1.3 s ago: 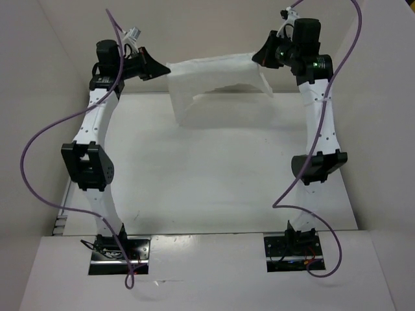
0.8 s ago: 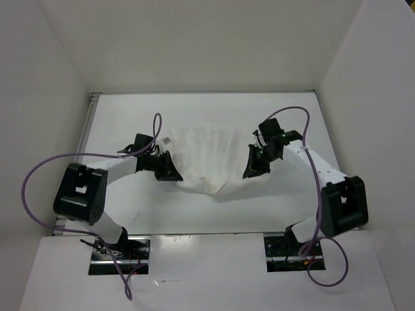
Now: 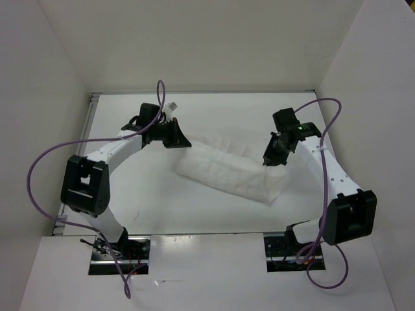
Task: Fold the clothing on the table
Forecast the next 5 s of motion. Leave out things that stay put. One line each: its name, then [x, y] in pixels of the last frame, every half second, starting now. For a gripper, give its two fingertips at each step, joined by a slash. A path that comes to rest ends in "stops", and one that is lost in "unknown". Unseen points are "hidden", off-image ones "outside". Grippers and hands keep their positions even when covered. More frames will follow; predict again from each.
white pleated skirt: [233, 168] [236, 167] [242, 162] [246, 157] [244, 155] [244, 155] [244, 154] [244, 154] [241, 156] [231, 158] [227, 159]
robot's left gripper: [191, 145]/[191, 145] [198, 136]/[198, 136] [208, 127]/[208, 127] [196, 119]/[211, 115] [182, 141]/[197, 137] [184, 139]/[198, 135] [189, 140]/[202, 137] [200, 139]/[209, 138] [205, 147]/[205, 147] [188, 147]/[188, 147] [189, 151]/[189, 151]
robot's right gripper: [265, 164]/[265, 164] [268, 161]/[268, 161] [276, 154]/[276, 154] [283, 146]/[291, 151] [261, 157]/[266, 158] [268, 169]/[273, 171] [268, 167]/[273, 169] [267, 167]/[272, 169] [267, 166]/[272, 168] [239, 143]/[239, 143] [213, 161]/[213, 161]

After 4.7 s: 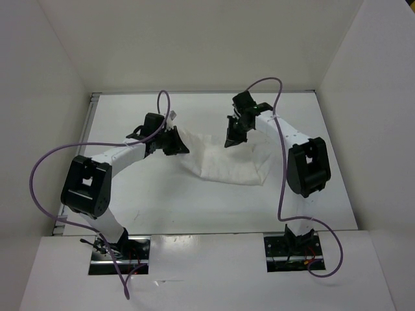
white pleated skirt: [227, 159] [228, 160] [232, 162] [234, 162] [235, 162] [239, 162] stops
robot's left gripper: [189, 151]/[189, 151] [189, 150]/[189, 150] [203, 152]/[203, 152] [213, 155]/[213, 155] [216, 150]/[216, 150] [233, 155]/[233, 155] [246, 163]/[246, 163] [249, 159]/[260, 157] [227, 132]/[239, 131] [211, 156]/[223, 155] [198, 161]/[213, 159]
robot's right gripper: [226, 146]/[226, 146] [213, 167]/[213, 167] [208, 175]/[208, 175] [214, 165]/[220, 169] [255, 169]/[262, 174] [251, 175]/[256, 179] [248, 175]/[253, 179] [255, 171]/[260, 174] [260, 143]/[264, 147] [264, 176]/[266, 178] [276, 150]/[281, 155]

